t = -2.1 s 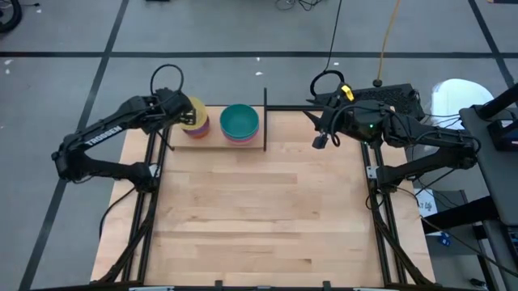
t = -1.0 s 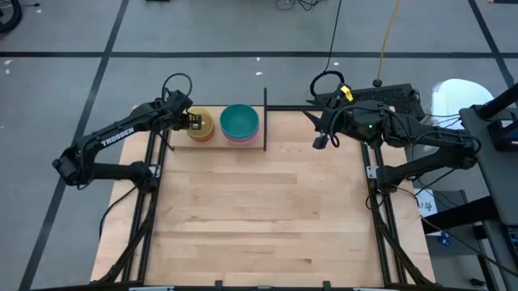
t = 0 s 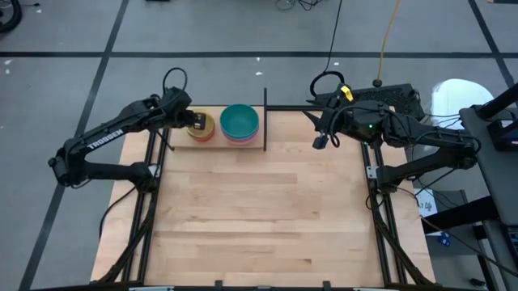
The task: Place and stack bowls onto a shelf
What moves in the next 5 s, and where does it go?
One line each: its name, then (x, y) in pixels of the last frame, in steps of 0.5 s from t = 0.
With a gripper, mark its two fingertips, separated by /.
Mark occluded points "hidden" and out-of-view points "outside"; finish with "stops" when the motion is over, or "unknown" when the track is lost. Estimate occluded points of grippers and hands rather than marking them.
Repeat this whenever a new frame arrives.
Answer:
robot's left gripper: (194, 116)/(195, 117) (187, 123)/(187, 123) (194, 115)/(194, 115) (190, 108)/(190, 108) (196, 111)/(196, 111) (201, 102)/(201, 102) (162, 106)/(162, 106) (132, 120)/(132, 120) (126, 135)/(126, 135) (112, 141)/(112, 141) (112, 141)/(112, 141)
robot's right gripper: (303, 109)/(307, 101) (303, 109)/(307, 101) (302, 108)/(306, 99) (302, 108)/(306, 99) (302, 108)/(306, 99) (307, 108)/(310, 99) (346, 99)/(352, 90) (377, 103)/(379, 99) (390, 113)/(390, 113) (409, 119)/(409, 119) (400, 126)/(400, 126)

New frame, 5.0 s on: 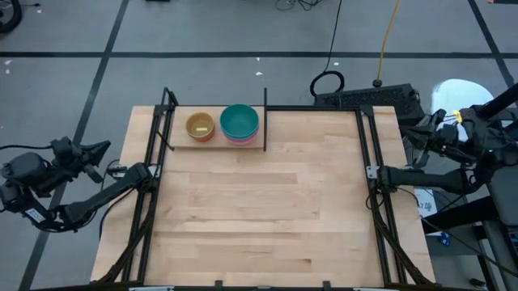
robot's left gripper: (112, 141)/(112, 141) (135, 131)/(135, 131) (173, 126)/(173, 126) (186, 127)/(186, 128) (191, 133)/(192, 133) stops
robot's right gripper: (400, 126)/(400, 126) (368, 133)/(368, 133) (347, 142)/(347, 142) (335, 148)/(335, 148) (329, 151)/(329, 151) stops

